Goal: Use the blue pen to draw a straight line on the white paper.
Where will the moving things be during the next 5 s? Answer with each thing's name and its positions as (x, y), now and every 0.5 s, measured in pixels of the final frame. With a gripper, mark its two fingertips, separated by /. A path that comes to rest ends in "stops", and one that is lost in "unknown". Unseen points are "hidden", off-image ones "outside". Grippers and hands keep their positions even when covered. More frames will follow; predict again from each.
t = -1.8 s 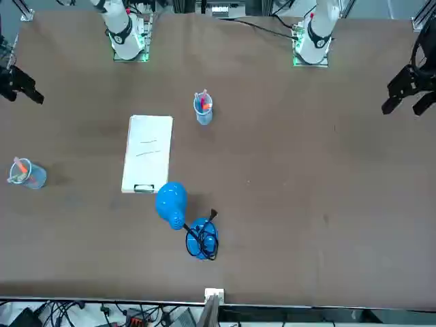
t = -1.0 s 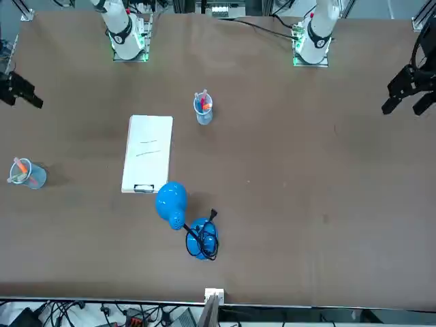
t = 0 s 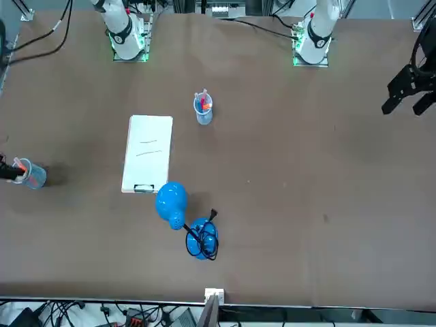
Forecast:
left gripper: (24, 172)/(16, 176) (27, 181)/(20, 186) (31, 183)/(24, 189) (33, 183)/(25, 190) (32, 181)/(25, 189) (32, 180)/(25, 188) (32, 179)/(24, 187) (31, 179)/(24, 187) (31, 177)/(23, 186) stops

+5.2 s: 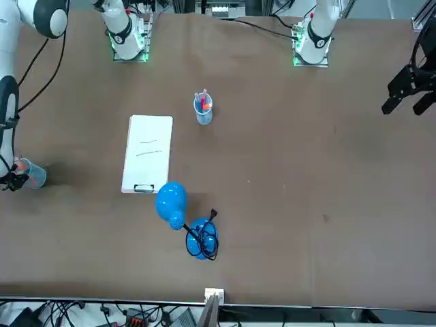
blue pen: (24, 177) (24, 176) (24, 175) (22, 172) (5, 168) (2, 156) (29, 148) (59, 152) (81, 159) (98, 159) (113, 157)
left gripper: (29, 176)/(21, 184) (28, 176)/(21, 181) (27, 176)/(22, 176) (25, 175)/(20, 174) (3, 172)/(0, 170) outside (37, 150)/(35, 145) (60, 155)/(58, 150) (84, 160)/(82, 156) (102, 160)/(100, 156) (116, 159)/(116, 155)

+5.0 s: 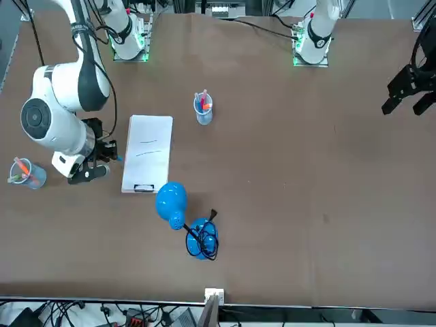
blue pen: (113, 157) (120, 156) (125, 157) (129, 161) (134, 164) (134, 166) (134, 166) (142, 163) (149, 160) (155, 157) (159, 153)
left gripper: (116, 159)/(116, 155) (123, 157)/(122, 153) (127, 160)/(127, 155) (129, 163)/(131, 158) (133, 166)/(137, 161) (134, 167)/(138, 163) (134, 167)/(138, 163) (141, 164)/(145, 160) (147, 161)/(152, 158) (153, 158)/(159, 155) (157, 153)/(162, 151)

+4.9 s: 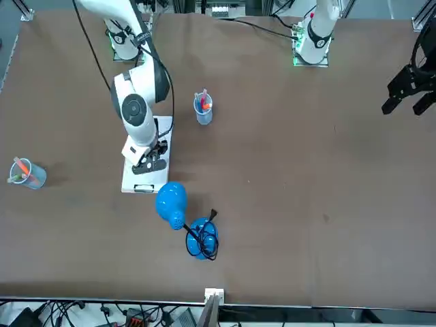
blue pen: (159, 154) (159, 149) (143, 140) (104, 141) (59, 146) (22, 150) (12, 151) (6, 154) (7, 159) (12, 161) (14, 163)
left gripper: (157, 155)/(162, 152) (157, 150)/(163, 147) (141, 142)/(146, 138) (103, 143)/(107, 139) (58, 147)/(61, 143) (21, 151)/(22, 146) (6, 150)/(8, 145) (1, 153)/(1, 149) (1, 158)/(3, 154) (4, 159)/(5, 155) (7, 161)/(8, 157)

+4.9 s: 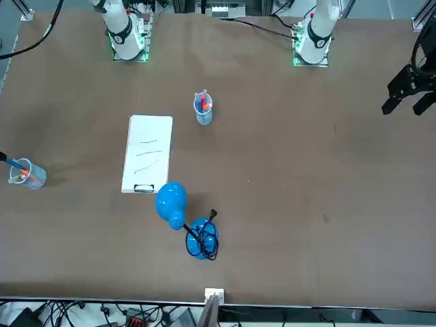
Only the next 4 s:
left gripper: (5, 160)/(7, 156) (10, 162)/(12, 158) (9, 165)/(5, 154) (4, 167)/(1, 153) outside (7, 149)/(0, 149) (18, 140)/(0, 136) (32, 124)/(3, 118) (40, 101)/(10, 99)

